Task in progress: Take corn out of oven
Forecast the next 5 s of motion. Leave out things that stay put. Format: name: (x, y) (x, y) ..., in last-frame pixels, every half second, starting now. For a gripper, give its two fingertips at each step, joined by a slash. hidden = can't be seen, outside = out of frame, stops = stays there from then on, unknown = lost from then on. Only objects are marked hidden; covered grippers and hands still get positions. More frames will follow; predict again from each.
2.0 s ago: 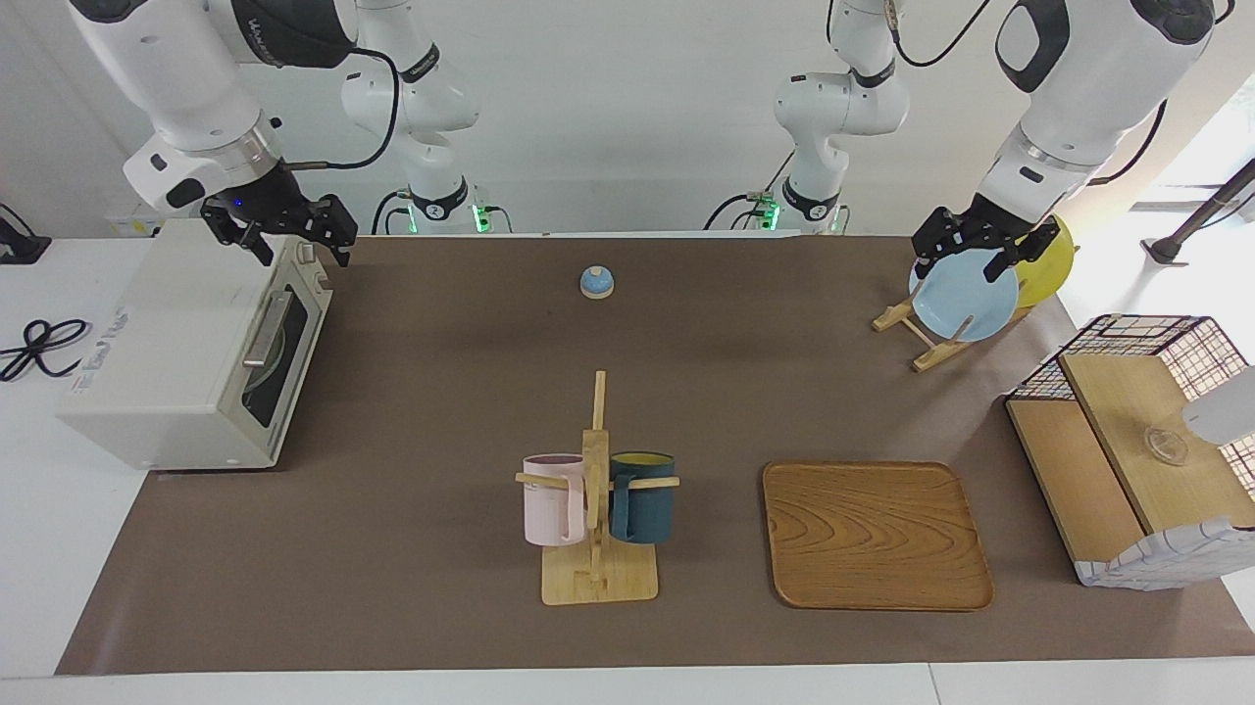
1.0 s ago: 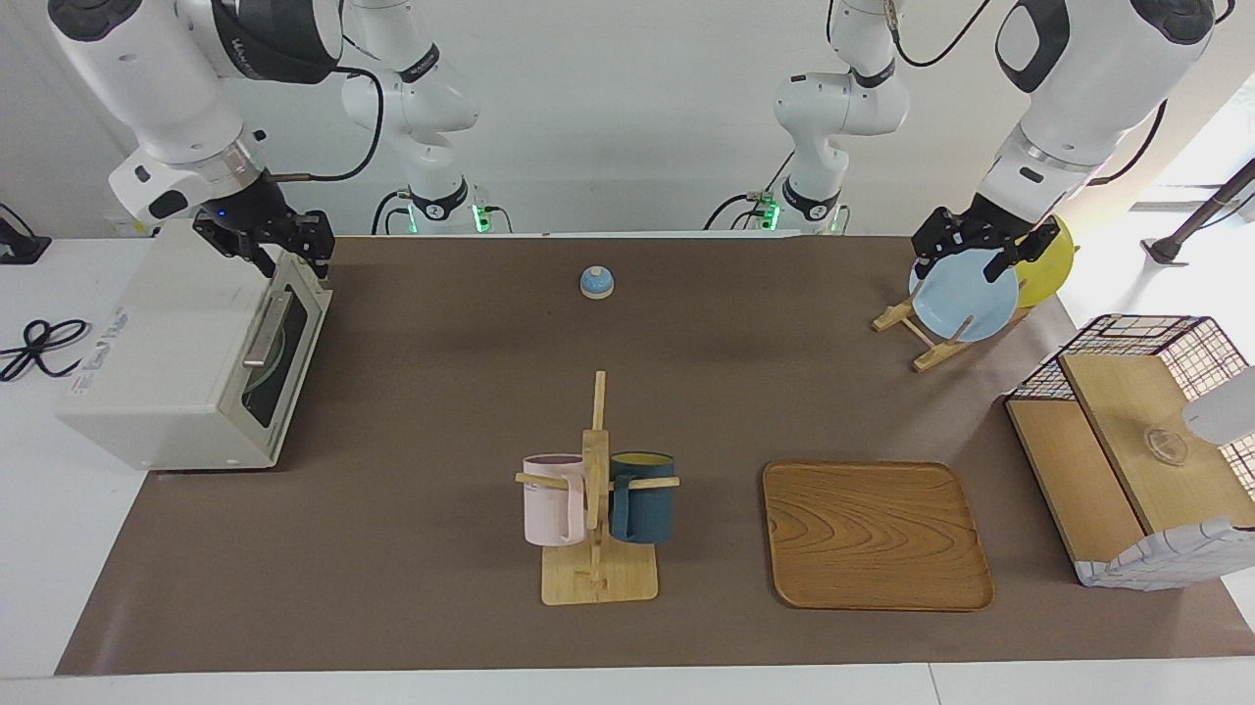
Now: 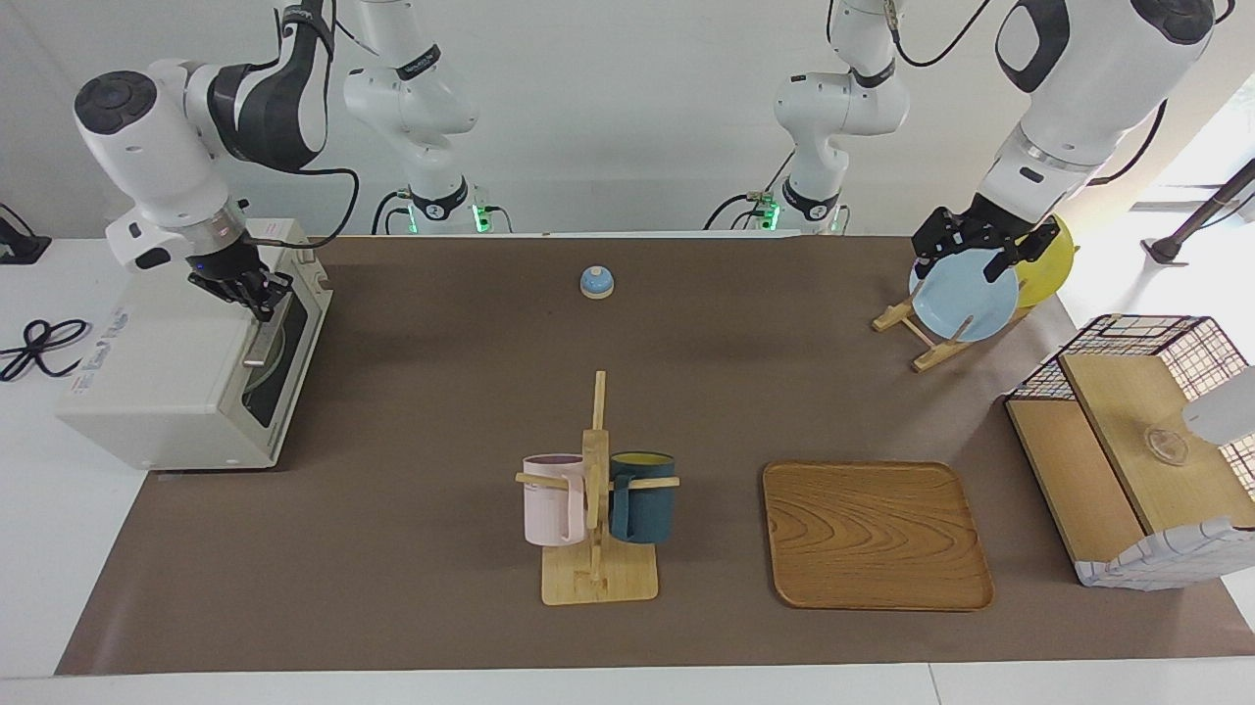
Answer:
toaster oven door: (278, 366) (278, 366) (278, 366) (278, 366) (281, 366) (290, 366) (311, 370) (331, 378) (338, 381) stops
yellow corn cob: hidden hidden hidden hidden hidden (251, 351) (257, 352) (268, 352) (276, 352) stops
robot's right gripper: (264, 316)/(265, 317) (264, 317)/(264, 317) (268, 318)/(269, 318) (267, 319)/(268, 319) (271, 320)/(271, 320) (304, 326)/(305, 326) (355, 350)/(356, 350) (385, 376)/(386, 376) (391, 383)/(392, 383) (396, 388)/(397, 388) (398, 392)/(399, 392)

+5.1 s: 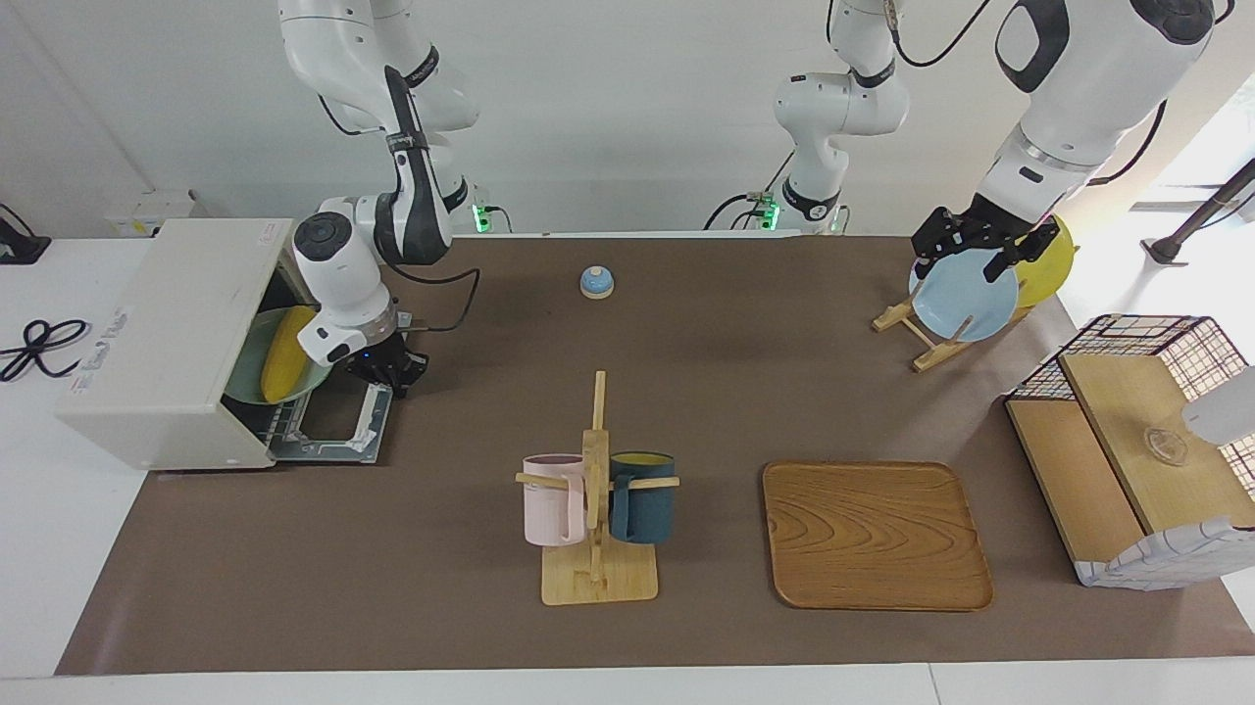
light green plate: (280, 358) (280, 358) (280, 358) (280, 358) (280, 358) (283, 357) (297, 357) (364, 360) (503, 355) (604, 366) (602, 370)
yellow corn cob: (286, 354) (286, 354) (286, 355) (288, 356) (288, 356) (289, 356) (299, 356) (351, 356) (470, 351) (573, 364) (590, 364)
robot's right gripper: (400, 394)/(401, 394) (409, 391)/(410, 391) (403, 380)/(409, 381) (344, 348)/(363, 351) (325, 347)/(343, 351) (334, 357)/(350, 360) (340, 355)/(343, 355) (417, 348)/(418, 348) (568, 339)/(570, 339) (652, 365)/(654, 365) (647, 361)/(663, 363)

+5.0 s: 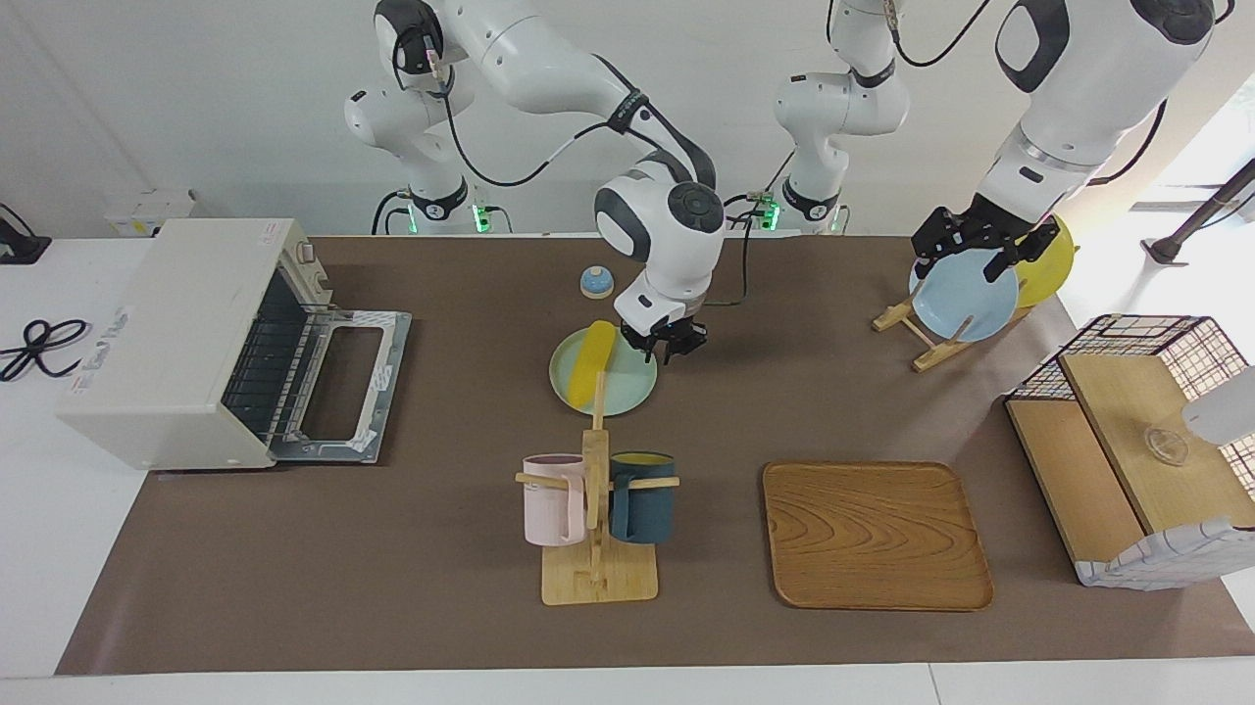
toaster oven door: (343, 386) (343, 386) (343, 386) (343, 386) (343, 386) (339, 383) (321, 374) (289, 367) (278, 366) stops
yellow corn cob: (590, 364) (594, 366) (596, 366) (596, 366) (596, 366) (596, 366) (596, 366) (596, 366) (601, 368) (616, 372) (664, 377)
robot's left gripper: (925, 274)/(990, 276) (925, 274)/(990, 276) (923, 267)/(987, 269) (864, 268)/(930, 273) (717, 294)/(777, 298) (614, 351)/(668, 357) (585, 377)/(636, 382) (577, 374)/(627, 380) (582, 374)/(618, 378) (598, 379)/(628, 380) (711, 399)/(744, 395)
robot's right gripper: (647, 361)/(663, 363) (561, 370)/(566, 371) (451, 394)/(452, 394) (416, 397)/(416, 397) (403, 397)/(404, 397) (396, 396)/(397, 396) (357, 360)/(357, 360) (280, 333)/(281, 333) (274, 305)/(274, 305) (275, 284)/(277, 284) (274, 261)/(324, 260)

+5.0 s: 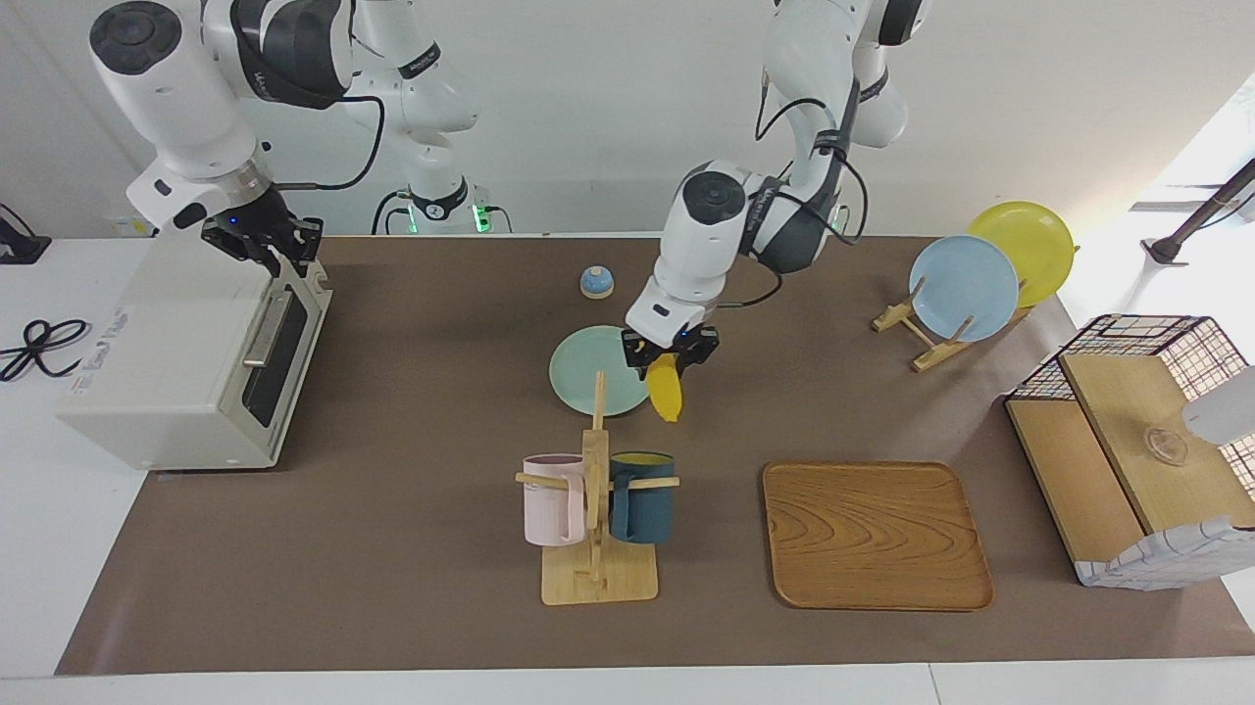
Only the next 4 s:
yellow corn cob: (661, 376) (840, 431) (873, 494) (878, 526) (873, 541) stops
robot's left gripper: (709, 398)/(742, 394) (834, 439)/(867, 435) (862, 506)/(894, 501) (864, 544)/(896, 538) (856, 548)/(902, 542) (874, 527)/(931, 518) (931, 418)/(991, 407) (946, 311)/(1008, 302) (922, 262)/(980, 254)
robot's right gripper: (274, 261)/(323, 260) (268, 263)/(339, 261) (270, 268)/(342, 266) (266, 266)/(337, 266) (269, 266)/(340, 265) stops

